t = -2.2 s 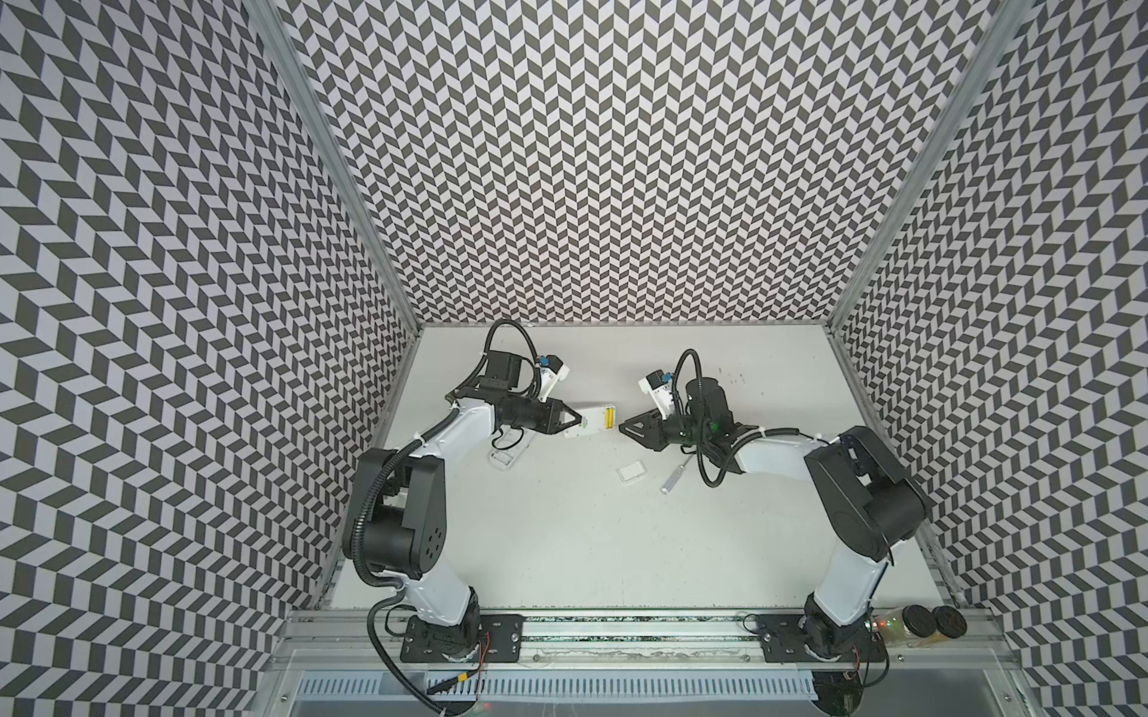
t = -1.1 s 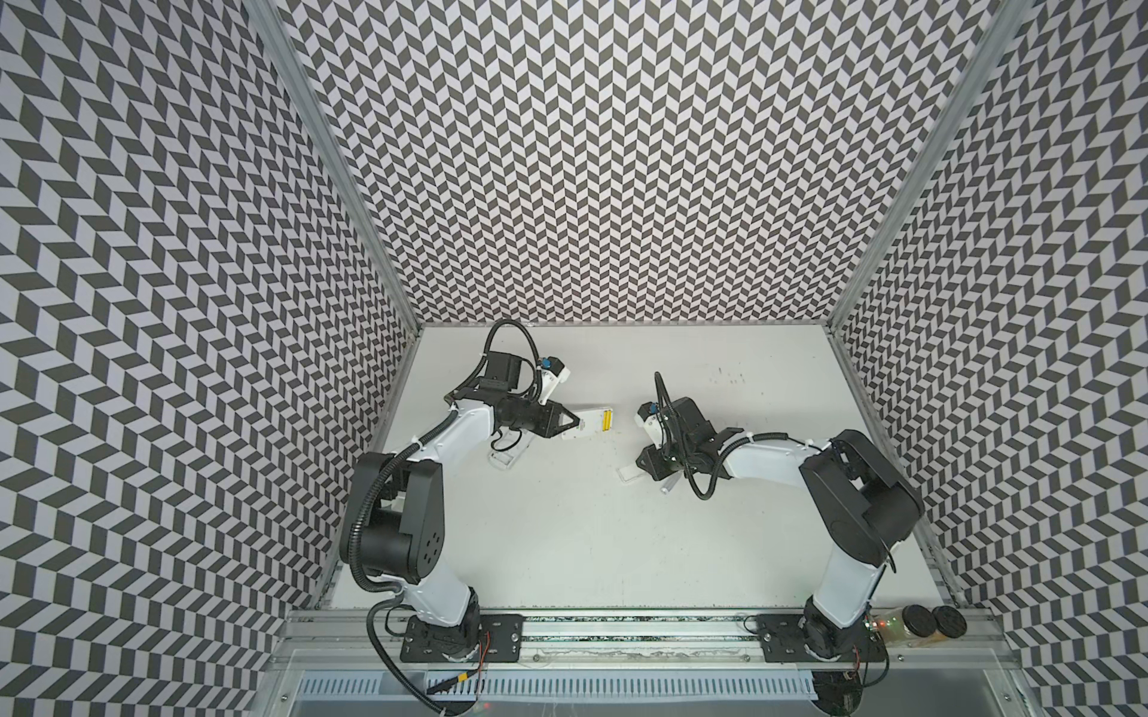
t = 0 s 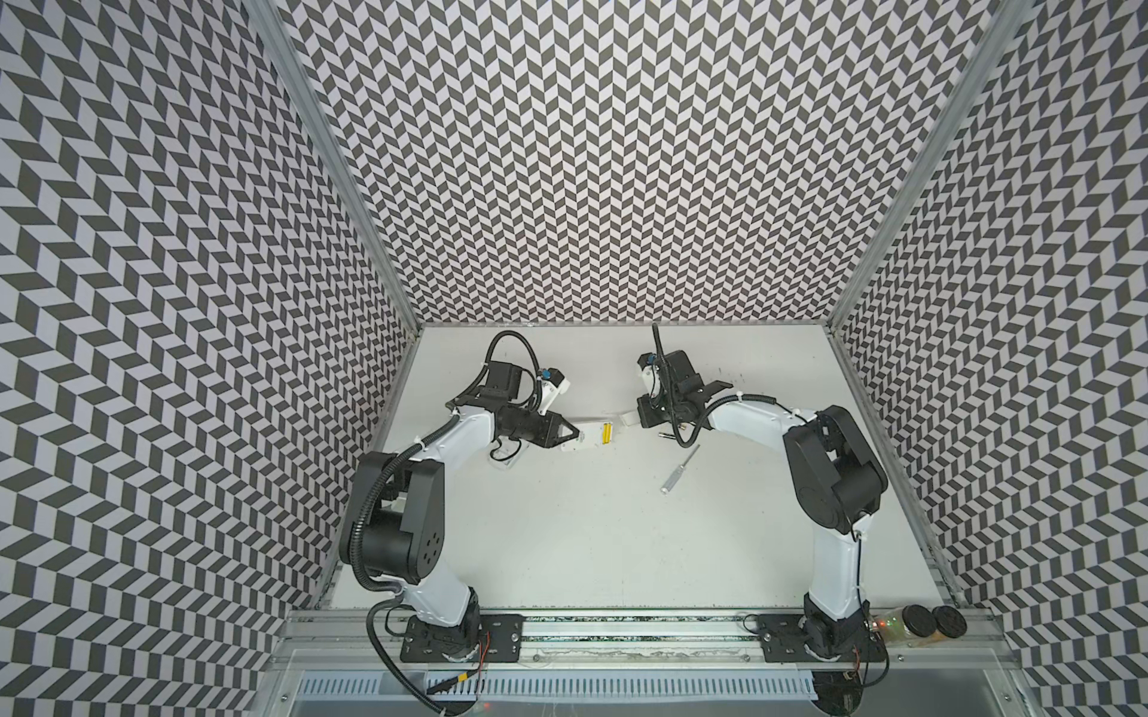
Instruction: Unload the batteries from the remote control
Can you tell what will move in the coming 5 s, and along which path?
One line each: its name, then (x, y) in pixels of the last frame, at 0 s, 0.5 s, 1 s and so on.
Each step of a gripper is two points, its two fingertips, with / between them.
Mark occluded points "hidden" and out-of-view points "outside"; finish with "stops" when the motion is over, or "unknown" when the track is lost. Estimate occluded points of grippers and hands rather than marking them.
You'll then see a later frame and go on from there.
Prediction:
white remote control with yellow batteries: (579, 434) (592, 455) (606, 466) stops
clear-handled screwdriver: (678, 471) (678, 471) (678, 471) (678, 471) (678, 471) (679, 470) (680, 460) (672, 440) (663, 420) (655, 404) (650, 410)
robot's left gripper: (573, 432)/(577, 433) (584, 454)/(588, 455) (597, 461)/(600, 463) (571, 448)/(590, 454) (567, 446)/(596, 465) (579, 451)/(602, 485) (565, 454)/(587, 490) (557, 446)/(580, 482) (565, 408)/(591, 441) (601, 357)/(611, 400) (615, 392)/(604, 434)
robot's right gripper: (639, 409)/(640, 408) (643, 414)/(654, 411) (663, 420)/(679, 415) (678, 459)/(700, 455) (667, 469)/(690, 465) (671, 476)/(694, 471) (687, 483)/(703, 480) (697, 486)/(704, 485) (694, 454)/(701, 452) (667, 437)/(671, 432) (648, 451)/(651, 445)

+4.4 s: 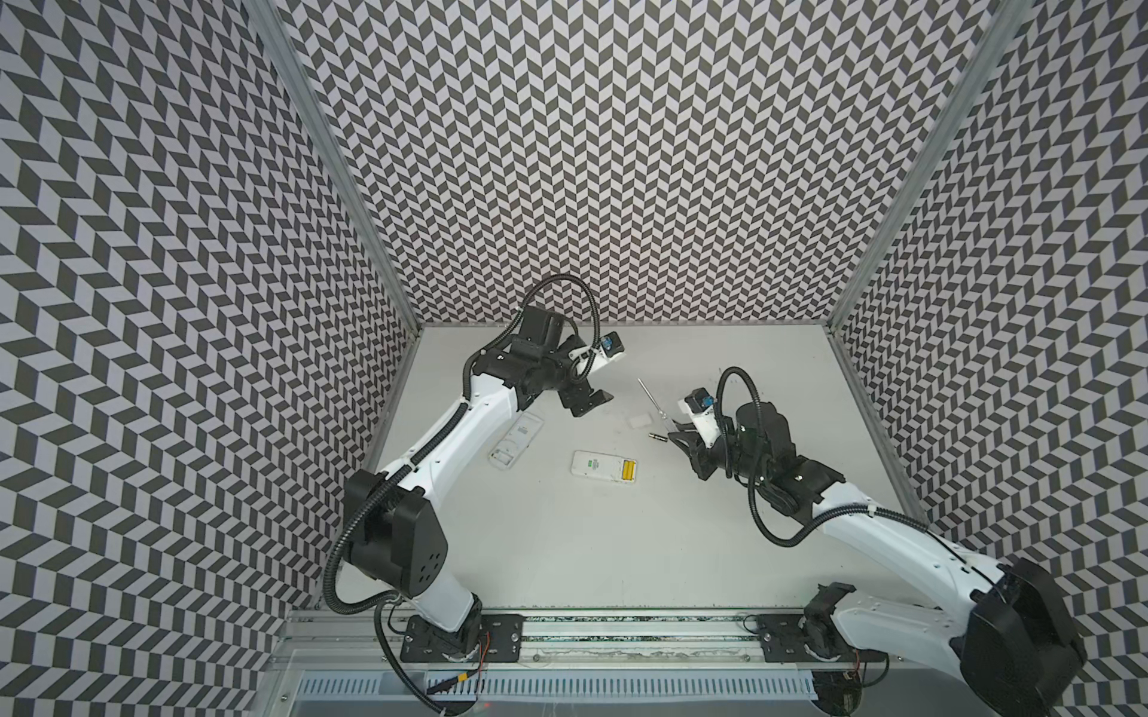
clear-handled screwdriver: (657, 403) (651, 409) (646, 414) (660, 397) (672, 385) (672, 389) (662, 403) (655, 413) (657, 414) (654, 407) (646, 387)
robot's left gripper: (593, 358)/(610, 397) (614, 388)/(604, 431) (614, 381)/(613, 421) (612, 361)/(626, 393) (619, 367)/(631, 392) (621, 370)/(634, 384) (624, 387)/(637, 388) (629, 395)/(637, 393) (631, 400)/(632, 399) (633, 404)/(634, 404) (621, 367)/(621, 367)
robot's right gripper: (670, 434)/(675, 429) (651, 447)/(654, 441) (656, 436)/(660, 430) (678, 417)/(684, 412) (692, 405)/(697, 401) (692, 408)/(696, 405) (684, 415)/(687, 411) (674, 422)/(677, 418) (672, 422)/(674, 419) (671, 421)/(673, 417) (669, 420)/(699, 400)

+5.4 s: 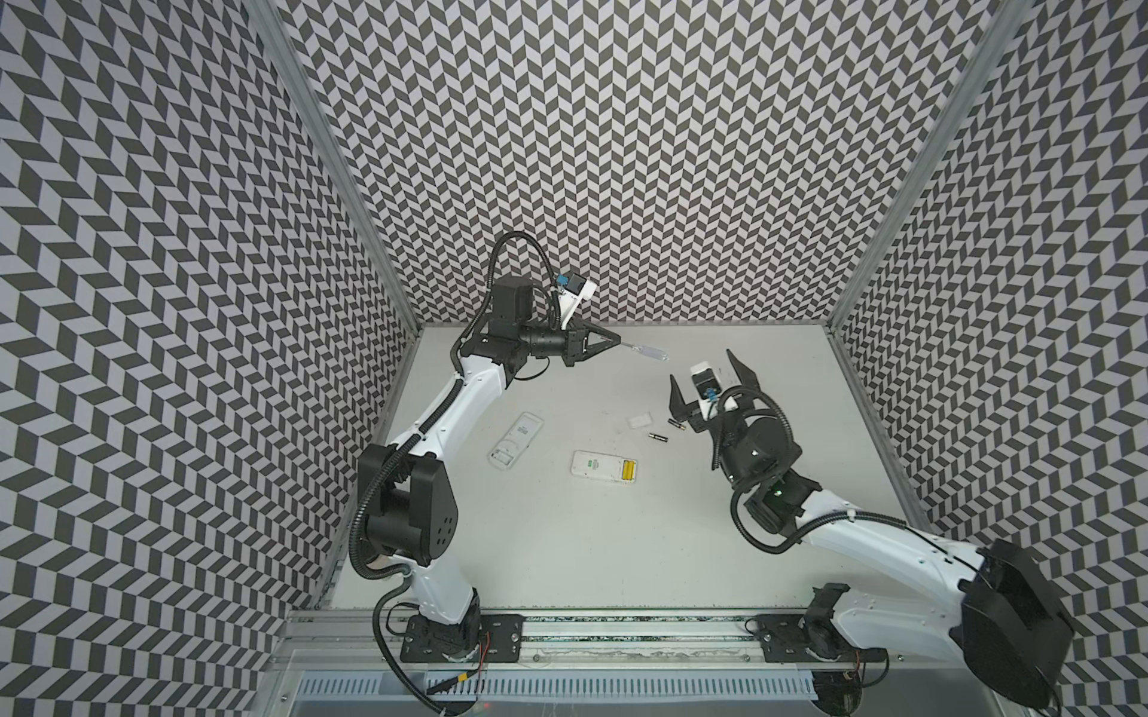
clear-handled screwdriver: (639, 348) (649, 373) (649, 382) (654, 383) (657, 385) (657, 386) (657, 388) (657, 389) (660, 391) (673, 430) (667, 456)
robot's left gripper: (618, 337)/(618, 338) (626, 359)/(626, 359) (629, 371)/(629, 371) (633, 369)/(633, 370) (634, 373)/(634, 374) (634, 374)/(634, 374) (634, 375)/(634, 376) (634, 375)/(634, 378) (611, 333)/(622, 359) (605, 400)/(608, 442) (613, 439)/(608, 481)
robot's right gripper: (671, 376)/(723, 354) (666, 388)/(696, 364) (667, 385)/(676, 373) (659, 387)/(657, 377) (652, 387)/(649, 378) (646, 391)/(645, 384) (645, 392)/(644, 387) (646, 390)/(646, 388) (665, 394)/(667, 390) (678, 439)/(682, 436) (669, 461)/(673, 457)

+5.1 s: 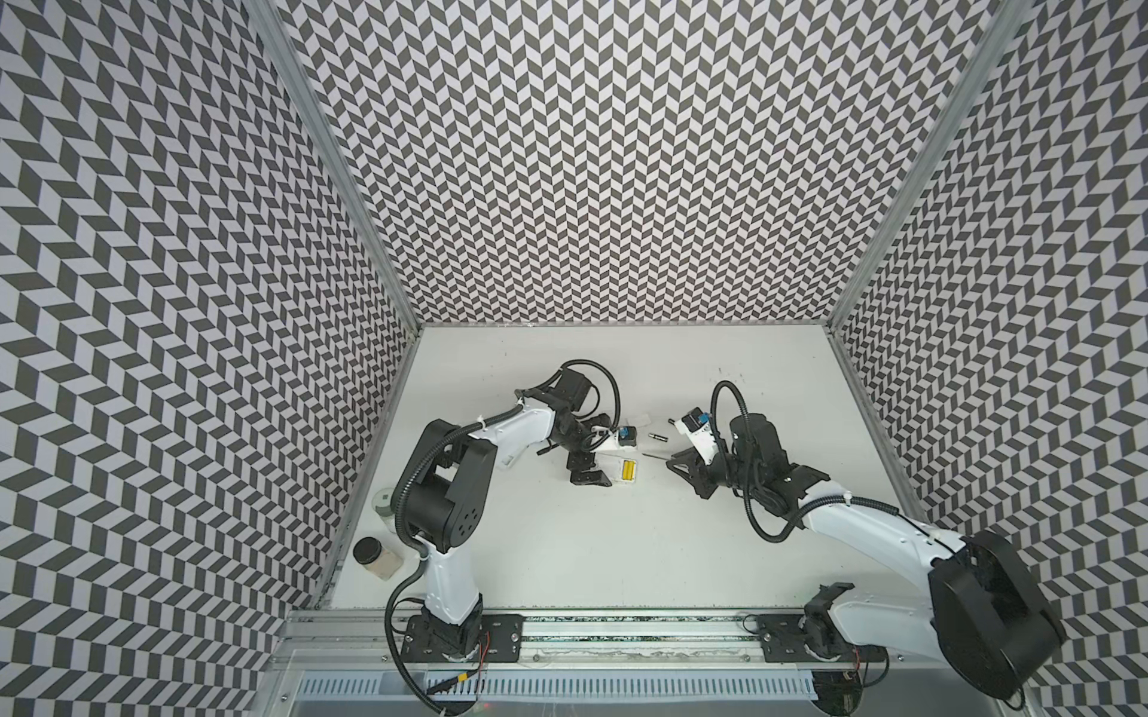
clear-handled screwdriver: (665, 459) (659, 466) (655, 471) (649, 485) (646, 489) stops
robot's left gripper: (614, 442)/(609, 483) (618, 458)/(613, 494) (617, 467)/(615, 489) (611, 473)/(607, 503) (613, 479)/(610, 503) (608, 480)/(608, 502) stops
robot's right gripper: (667, 464)/(671, 460) (661, 472)/(665, 467) (658, 476)/(661, 471) (651, 490)/(654, 484) stops

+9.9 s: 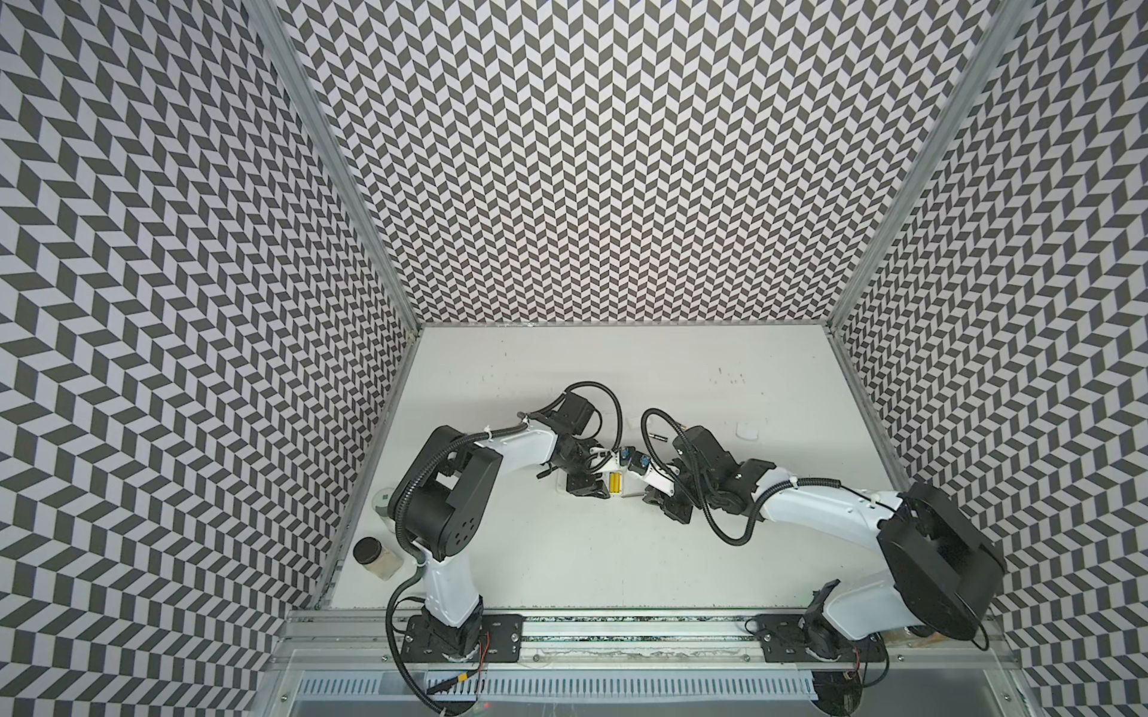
clear-handled screwdriver: (642, 497) (642, 491) (641, 491) (640, 490) (640, 489) (644, 476) (655, 465) (664, 451) stops
robot's right gripper: (645, 499)/(647, 492) (644, 494)/(646, 488) (640, 493)/(642, 487) (640, 493)/(642, 487) (639, 493)/(641, 486) (645, 491)/(647, 484) (656, 461)/(659, 455) stops

